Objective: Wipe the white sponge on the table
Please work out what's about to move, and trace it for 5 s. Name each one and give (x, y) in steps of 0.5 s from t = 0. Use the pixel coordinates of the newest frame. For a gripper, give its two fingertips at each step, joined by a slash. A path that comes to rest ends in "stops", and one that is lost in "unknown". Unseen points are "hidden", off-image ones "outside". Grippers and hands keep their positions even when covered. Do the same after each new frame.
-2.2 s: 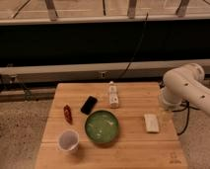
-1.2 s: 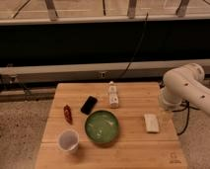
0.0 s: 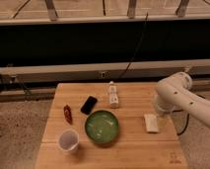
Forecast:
white sponge: (152, 123) (152, 123) (152, 123) (152, 123) (152, 123) (152, 123) (151, 123) (151, 120) (151, 118) stops
robot's right gripper: (159, 126)/(150, 103) (158, 128)/(148, 107) (158, 129)/(148, 108) (158, 130)/(147, 109) (157, 131)/(145, 112) (157, 132)/(145, 113) (157, 132)/(145, 113) (156, 132)/(145, 113) (155, 132)/(145, 113) (154, 132)/(144, 113) (153, 132)/(143, 114)

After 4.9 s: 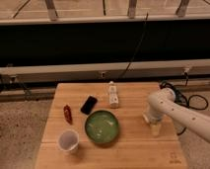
white sponge: (150, 116) (150, 116) (150, 116) (150, 116) (149, 117) (147, 116) (144, 115) (142, 115) stops
robot's right gripper: (153, 132)/(143, 114) (152, 133)/(142, 114) (151, 132)/(142, 115) (149, 128)/(143, 117) (147, 124)/(146, 122) (144, 120)/(143, 119) (141, 121)/(141, 120) stops

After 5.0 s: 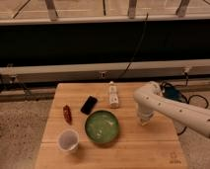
white sponge: (142, 116) (143, 115) (144, 113) (144, 111) (144, 108) (143, 105) (142, 102) stops
robot's right gripper: (141, 122)/(140, 121) (143, 122)/(142, 121) (145, 119)/(144, 118) (143, 118)/(142, 117) (143, 116)/(142, 115) (143, 114)/(142, 113) (142, 111)/(141, 111) (141, 110)/(140, 109) stops

